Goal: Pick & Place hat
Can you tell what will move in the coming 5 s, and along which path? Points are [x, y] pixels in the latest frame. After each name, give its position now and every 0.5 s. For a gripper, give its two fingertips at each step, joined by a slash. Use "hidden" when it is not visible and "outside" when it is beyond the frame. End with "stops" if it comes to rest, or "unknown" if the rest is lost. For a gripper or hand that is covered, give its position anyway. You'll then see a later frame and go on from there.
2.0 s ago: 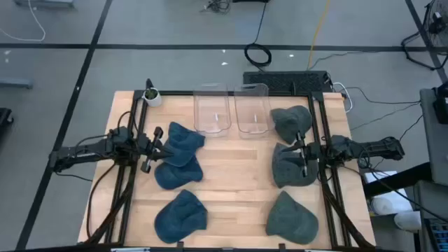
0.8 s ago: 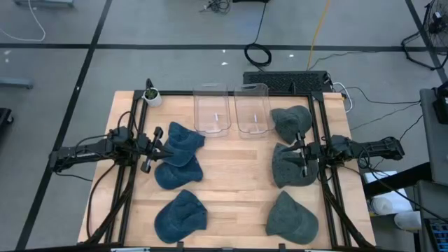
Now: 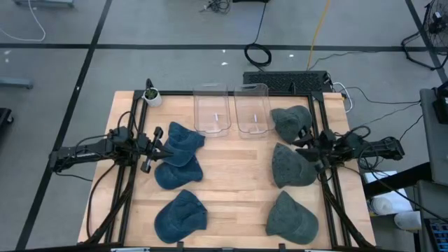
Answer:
robot's right gripper: [292, 151]/[289, 146] [305, 145]/[302, 138] [305, 145]/[303, 138] [304, 145]/[302, 139] [304, 145]/[302, 139] [304, 145]/[302, 139] [303, 146]/[300, 139] [303, 146]/[301, 139] [302, 146]/[300, 140] [301, 151]/[299, 144] [278, 151]/[278, 139]

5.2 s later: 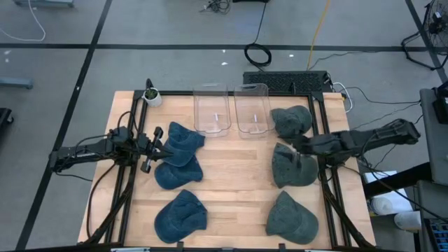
green baseball cap: [293, 167] [294, 167] [294, 167] [294, 167] [288, 166] [283, 166] [269, 163] [255, 164] [250, 168] [245, 170] [244, 172]
robot's left gripper: [173, 154]/[173, 157] [173, 154]/[173, 157] [173, 154]/[173, 157] [173, 154]/[173, 157] [173, 154]/[173, 157] [173, 154]/[173, 157] [173, 154]/[173, 157] [173, 154]/[173, 157] [172, 153]/[171, 155] [157, 150]/[156, 153] [165, 137]/[165, 139]
robot's right gripper: [277, 152]/[279, 138] [289, 166]/[291, 152] [290, 169]/[292, 156] [292, 169]/[293, 160] [292, 165]/[292, 165] [284, 161]/[284, 161] [272, 160]/[272, 160] [262, 161]/[262, 161] [259, 163]/[259, 163] [255, 165]/[255, 165] [254, 165]/[254, 165]

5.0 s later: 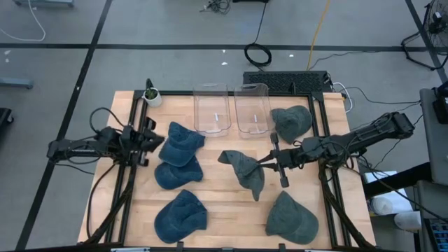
green baseball cap: [244, 172] [245, 148] [243, 141] [240, 133] [240, 127] [240, 126] [239, 126] [239, 126] [239, 127] [234, 129] [213, 131]
robot's left gripper: [165, 137]/[165, 139] [171, 122]/[171, 124] [201, 121]/[201, 127] [229, 124]/[231, 132] [230, 126]/[231, 134] [229, 122]/[231, 130] [233, 127]/[234, 136] [234, 124]/[235, 133] [235, 128]/[236, 132] [228, 128]/[228, 129] [208, 117]/[208, 118]
robot's right gripper: [254, 165]/[254, 165] [253, 140]/[253, 140] [244, 127]/[244, 127] [245, 126]/[245, 126] [248, 120]/[248, 120] [247, 121]/[247, 121] [247, 121]/[247, 121] [247, 121]/[247, 121] [247, 121]/[247, 121] [246, 124]/[247, 123] [242, 133]/[246, 125]

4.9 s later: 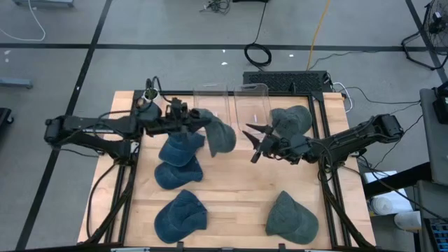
green baseball cap: [217, 132] [197, 127] [198, 115] [206, 112] [211, 114] stops
robot's left gripper: [211, 118]/[211, 119] [201, 116]/[202, 116] [204, 104]/[204, 106] [199, 101]/[198, 103] [204, 101]/[203, 102] [208, 102]/[207, 103] [207, 105]/[206, 106] [207, 107]/[206, 108] [205, 96]/[203, 103] [203, 88]/[201, 98] [220, 101]/[218, 106]
robot's right gripper: [243, 131]/[246, 125] [238, 151]/[239, 138] [242, 146]/[243, 134] [247, 127]/[250, 116] [249, 123]/[252, 112] stops

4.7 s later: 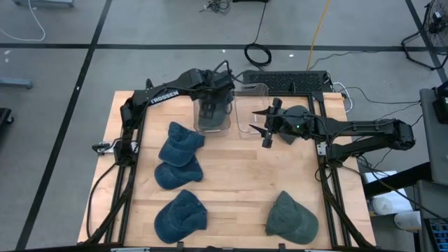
green baseball cap: [214, 112] [214, 112] [212, 113] [210, 113] [207, 113] [206, 115] [205, 116] stops
clear plastic bin: [212, 110] [212, 110] [211, 111] [209, 111] [206, 111] [206, 112] [205, 113] stops
robot's left gripper: [215, 93]/[213, 103] [219, 108]/[218, 108] [221, 110]/[221, 110] [219, 109]/[219, 109] [217, 98]/[217, 98] [212, 108]/[212, 108] [218, 99]/[218, 102] [212, 116]/[212, 116] [214, 116]/[214, 117] [214, 107]/[214, 108] [197, 130]/[197, 130]
robot's right gripper: [250, 124]/[252, 113] [252, 127]/[254, 116] [251, 126]/[254, 116] [251, 126]/[254, 116] [251, 127]/[254, 116] [251, 127]/[254, 116] [251, 126]/[254, 116] [251, 127]/[254, 116] [251, 126]/[254, 116] [253, 126]/[256, 115] [267, 133]/[268, 121]

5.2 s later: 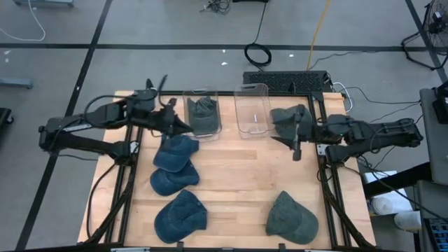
robot's left gripper: [192, 130]/[192, 131] [182, 124]/[182, 126] stops
robot's right gripper: [271, 136]/[273, 124] [279, 146]/[279, 134] [280, 162]/[279, 151] [282, 124]/[287, 116] [286, 121]/[290, 113] [289, 123]/[291, 115] [289, 122]/[290, 117] [292, 118]/[292, 117] [299, 115]/[299, 115] [302, 116]/[302, 116] [295, 116]/[295, 116]

